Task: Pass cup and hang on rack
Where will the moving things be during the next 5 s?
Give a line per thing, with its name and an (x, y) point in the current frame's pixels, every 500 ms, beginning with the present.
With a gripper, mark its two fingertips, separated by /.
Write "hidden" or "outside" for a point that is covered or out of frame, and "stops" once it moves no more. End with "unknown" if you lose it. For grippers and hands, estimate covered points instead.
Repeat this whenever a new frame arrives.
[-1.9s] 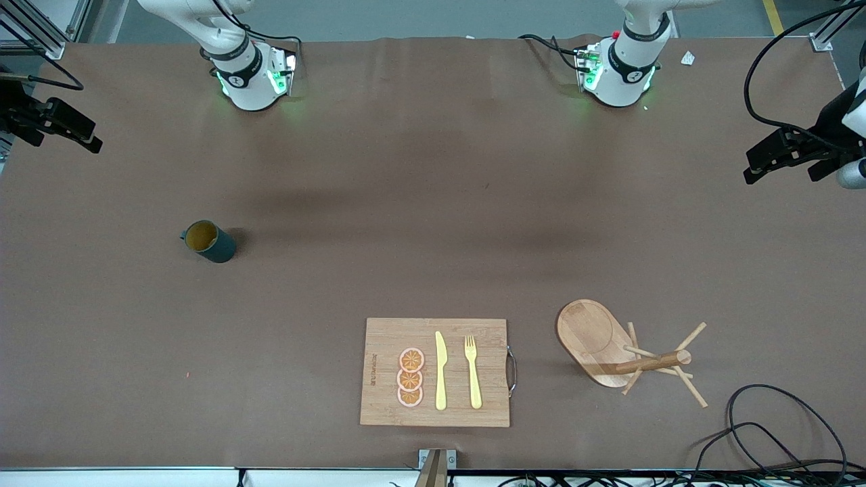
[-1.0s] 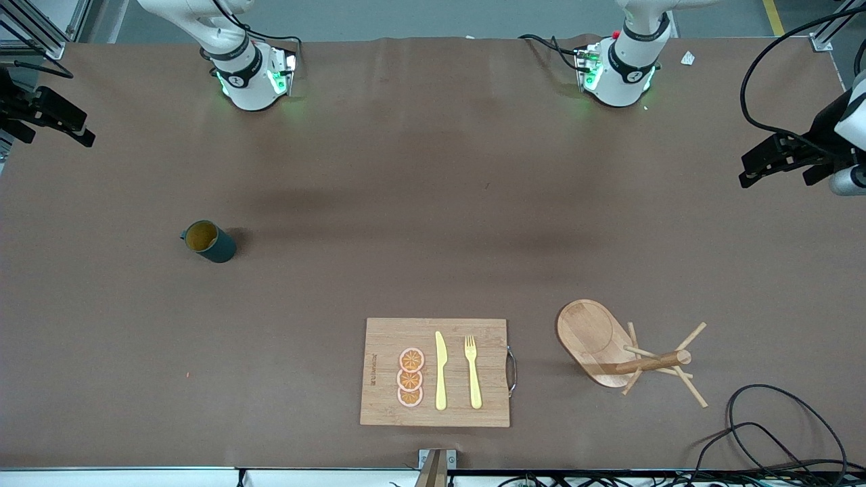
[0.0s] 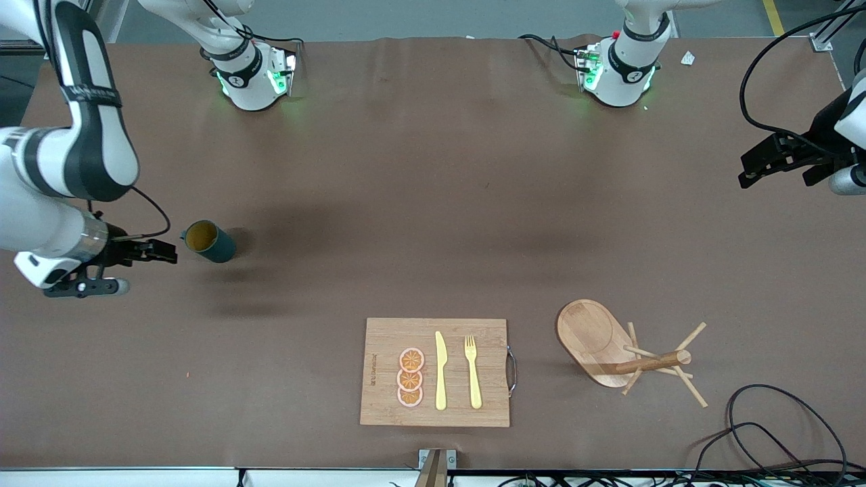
dark teal cup: (208, 241) (208, 241) (209, 241) (209, 241) (210, 241) (217, 240) (278, 223) (366, 202) (404, 204) (421, 206) (424, 208)
robot's left gripper: (743, 184)/(802, 181) (743, 184)/(802, 181) (743, 184)/(803, 181) (741, 179)/(800, 177) (742, 176)/(801, 173) (742, 174)/(801, 171) (746, 172)/(805, 169) (748, 173)/(807, 169) (756, 173)/(815, 169) stops
robot's right gripper: (130, 261)/(172, 259) (161, 255)/(197, 250) (164, 253)/(199, 247) (157, 247)/(193, 240) (175, 252)/(207, 242) (195, 251)/(202, 248) (261, 231)/(263, 231) (368, 192)/(370, 192) (401, 203)/(402, 202) (406, 210)/(408, 210) (411, 209)/(413, 209)

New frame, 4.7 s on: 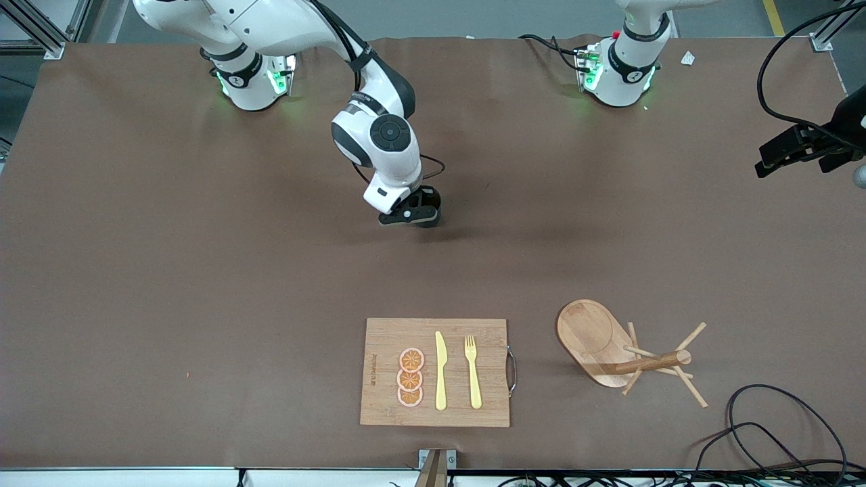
robot's left gripper: (760, 173)/(819, 168) (760, 173)/(819, 168) (755, 172)/(814, 168) (685, 162)/(743, 163) (531, 154)/(582, 144) (437, 183)/(475, 165) (396, 196)/(428, 176) (382, 205)/(411, 187) (396, 216)/(417, 199) (403, 214)/(421, 198) (406, 214)/(422, 200)
robot's right gripper: (409, 210)/(411, 209) (411, 210)/(415, 209) (395, 220)/(423, 217) (365, 216)/(405, 212) (236, 237)/(281, 235) (110, 220)/(160, 222) (77, 211)/(129, 214) (88, 211)/(136, 214) (98, 197)/(150, 198) (77, 173)/(129, 174) (71, 137)/(124, 138)

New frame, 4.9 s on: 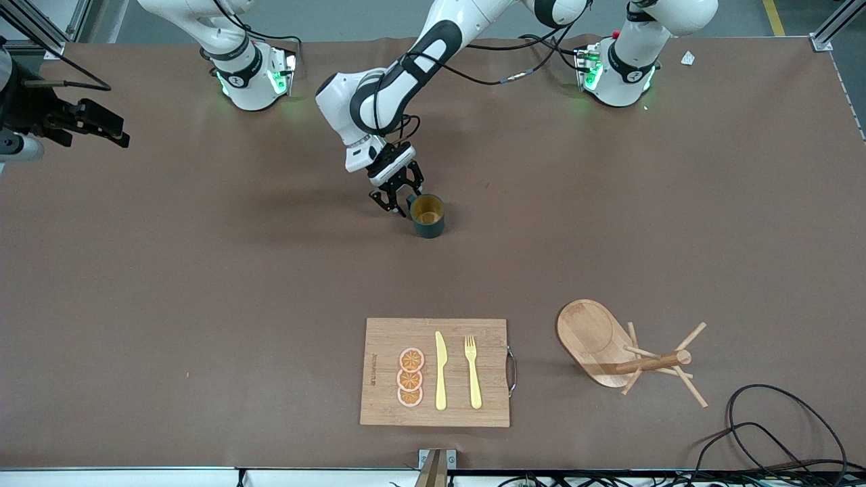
dark teal cup: (426, 215) (425, 216) (424, 218) (445, 224) (502, 242) (581, 278) (617, 309) (612, 331) (610, 340) stops
robot's left gripper: (405, 215)/(422, 199) (409, 213)/(420, 203) (411, 212)/(417, 207) (414, 220)/(420, 214) (474, 230)/(480, 222) (559, 267)/(563, 257) (624, 305)/(624, 294) (611, 325)/(611, 314) (613, 334)/(612, 323) stops
robot's right gripper: (73, 142)/(125, 143) (62, 126)/(116, 127) (50, 134)/(105, 134) (53, 136)/(107, 137) (54, 136)/(108, 136) (57, 138)/(111, 138) (54, 141)/(111, 135) (55, 141)/(111, 135) (54, 139)/(110, 132) stops

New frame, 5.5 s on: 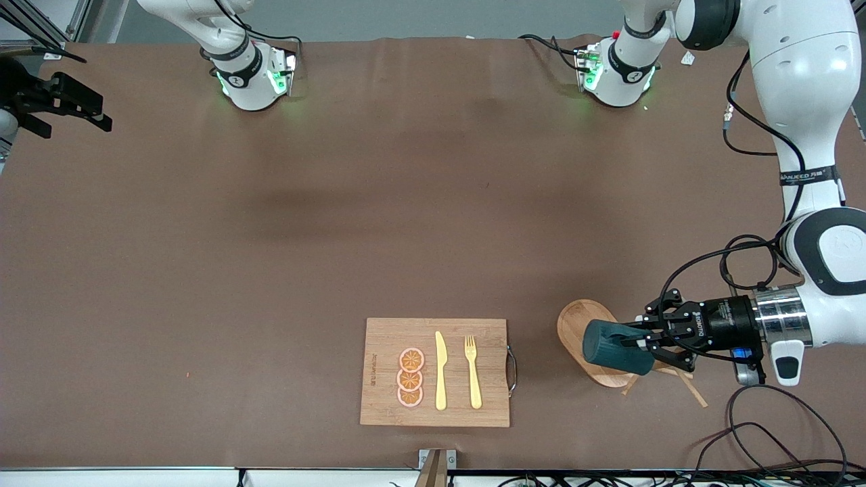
robot's left gripper: (621, 341)/(620, 331) (622, 345)/(621, 335) (634, 349)/(633, 339) (635, 350)/(634, 339) (638, 352)/(636, 339) (655, 367)/(648, 323) (676, 330)/(680, 287) (700, 261)/(742, 233) (773, 192)/(828, 177) (740, 161)/(792, 153) (723, 144)/(776, 138)

